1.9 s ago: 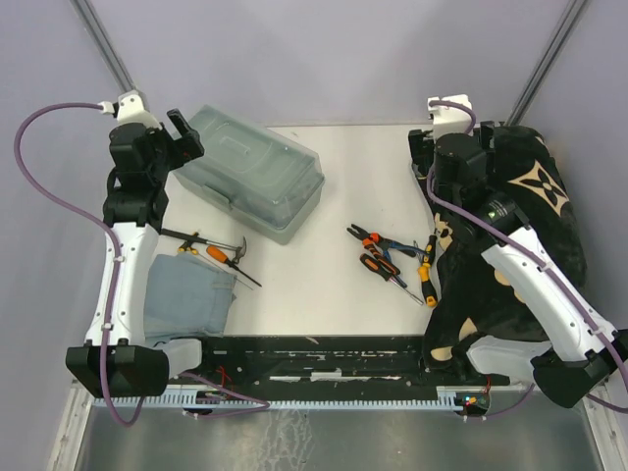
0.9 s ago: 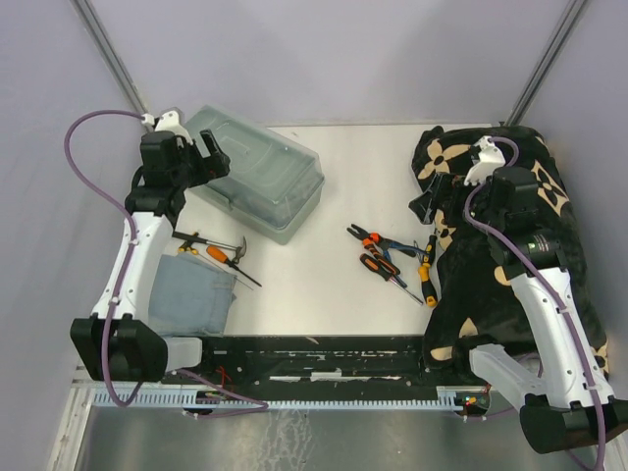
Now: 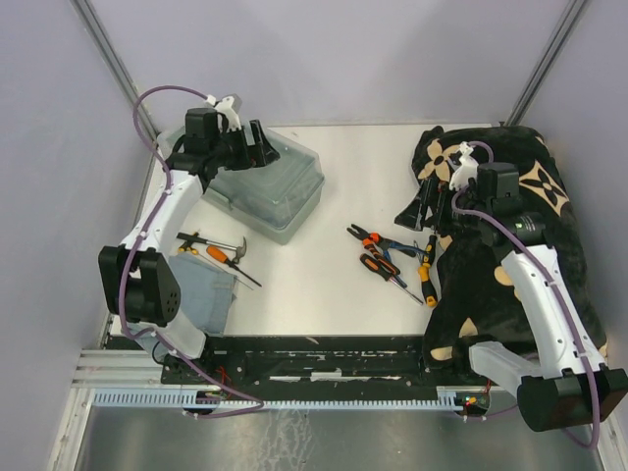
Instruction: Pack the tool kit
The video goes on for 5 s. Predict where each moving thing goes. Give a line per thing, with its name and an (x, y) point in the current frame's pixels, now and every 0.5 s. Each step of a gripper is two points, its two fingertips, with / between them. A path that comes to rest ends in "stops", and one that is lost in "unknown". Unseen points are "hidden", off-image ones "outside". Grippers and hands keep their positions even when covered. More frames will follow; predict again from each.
green toolbox with clear lid: (246, 174) (258, 177) (271, 179) (272, 180) (273, 181) (273, 180) (275, 180) (286, 181) (300, 182) (314, 183) (318, 184)
orange and black pliers: (374, 241) (374, 241) (374, 241) (374, 241) (374, 241) (374, 241) (374, 241) (380, 241) (388, 240) (396, 239) (398, 238)
robot's left gripper: (254, 159)/(279, 156) (274, 164)/(300, 164) (292, 166)/(319, 165) (243, 135)/(274, 128) (188, 138)/(217, 124) (187, 144)/(215, 131) (193, 151)/(219, 142) (208, 171)/(233, 163) (233, 192)/(258, 187) (242, 212)/(272, 209) (224, 141)/(257, 136)
robot's right gripper: (398, 219)/(423, 222) (388, 223)/(411, 230) (354, 228)/(378, 233) (349, 217)/(373, 225) (338, 215)/(361, 225) (325, 197)/(348, 208) (318, 183)/(343, 192) (340, 169)/(365, 179) (358, 151)/(384, 160) (378, 138)/(407, 144) (378, 197)/(401, 210)

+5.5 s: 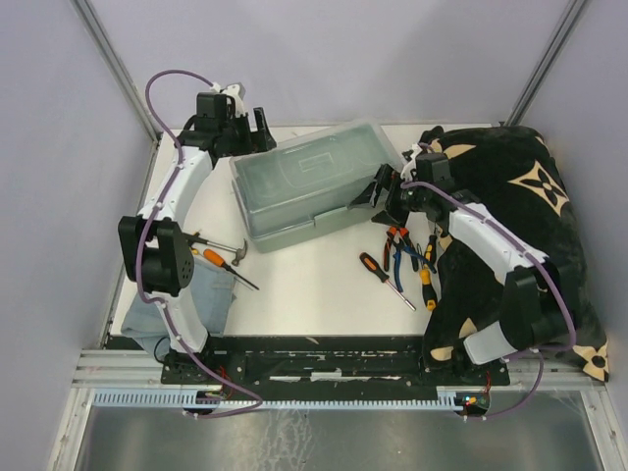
green toolbox with clear lid: (318, 184) (309, 192) (313, 197) stops
robot's left gripper: (249, 148)/(276, 145) (242, 167)/(267, 164) (255, 182)/(278, 177) (251, 192)/(278, 186) (257, 192)/(282, 188) (267, 194)/(291, 194) (274, 185)/(293, 189) (280, 173)/(296, 178) stops
robot's right gripper: (353, 204)/(373, 218) (342, 186)/(362, 198) (342, 168)/(364, 179) (362, 166)/(386, 176) (372, 191)/(388, 209) (362, 198)/(371, 215) (357, 202)/(363, 215) (357, 206)/(365, 217) (357, 211)/(364, 220) (358, 202)/(362, 210) (359, 200)/(357, 209)

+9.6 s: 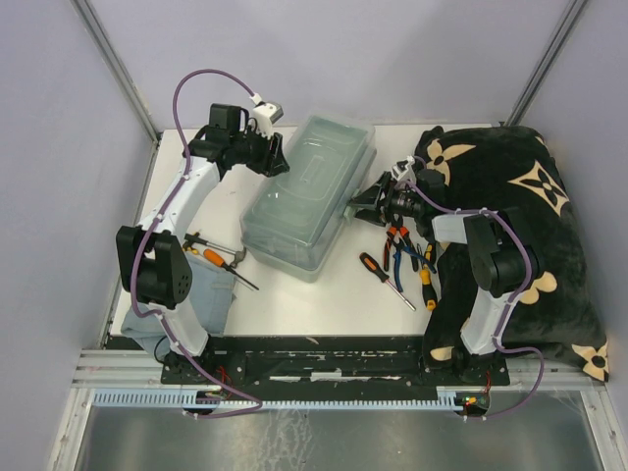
robot's right gripper: (348, 203)/(355, 215) (353, 201)/(356, 214) (356, 206)/(364, 219) (378, 221)/(399, 233) (390, 228)/(410, 240) (388, 235)/(406, 250) (360, 229)/(376, 242) (334, 202)/(351, 216) (335, 198)/(348, 211) (336, 196)/(345, 211) (339, 191)/(350, 206)

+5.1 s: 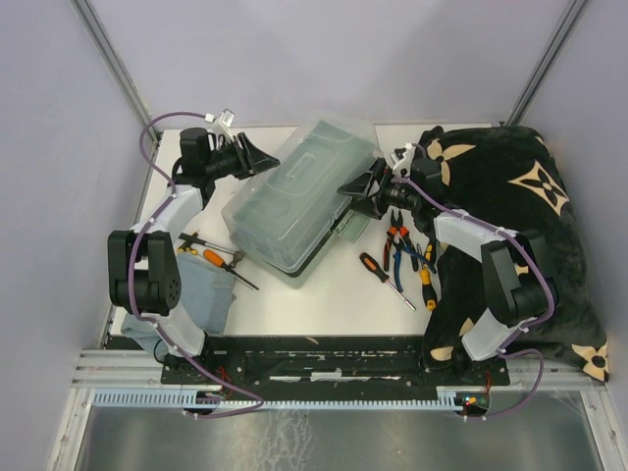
green toolbox with clear lid: (304, 198) (305, 201) (308, 200) (305, 195) (301, 196) (296, 197) (290, 199) stops
robot's left gripper: (273, 167)/(280, 164) (273, 169)/(279, 165) (271, 169)/(278, 164) (254, 173)/(262, 164) (231, 174)/(237, 163) (219, 170)/(225, 159) (207, 171)/(216, 159) (197, 181)/(207, 168) (194, 186)/(206, 173) (194, 188)/(207, 175) (198, 192)/(211, 179)
robot's right gripper: (339, 190)/(350, 205) (339, 183)/(345, 197) (339, 170)/(348, 184) (314, 147)/(327, 159) (285, 136)/(306, 146) (256, 151)/(282, 154) (241, 164)/(271, 158) (242, 156)/(272, 147) (344, 204)/(379, 200) (362, 252)/(387, 253) (370, 248)/(371, 249)

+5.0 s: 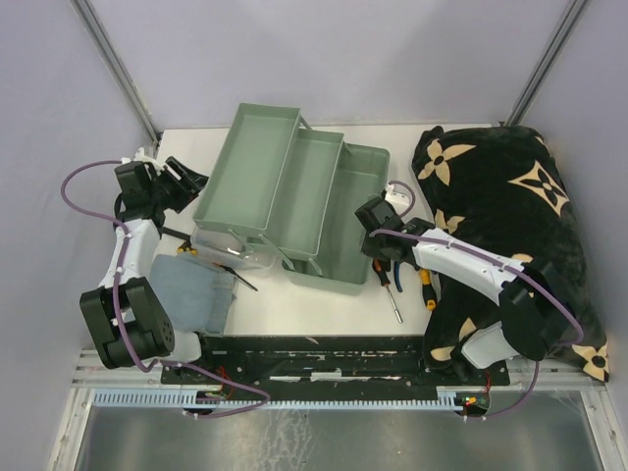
green toolbox with clear lid: (292, 202) (289, 190) (291, 171) (292, 170) (292, 173) stops
robot's left gripper: (197, 192)/(210, 179) (201, 180)/(214, 168) (209, 158)/(223, 147) (207, 161)/(220, 149) (181, 186)/(196, 171) (161, 189)/(178, 172) (172, 196)/(190, 181) (186, 238)/(203, 222) (204, 260)/(215, 245) (203, 256)/(216, 240) (187, 238)/(197, 223)
robot's right gripper: (367, 248)/(373, 249) (365, 238)/(365, 238) (362, 231)/(362, 231) (363, 228)/(363, 228) (363, 226)/(364, 227) (359, 208)/(373, 216) (384, 218)/(407, 224) (386, 272)/(409, 275) (373, 271)/(392, 273) (376, 277)/(396, 277) (380, 277)/(400, 276)

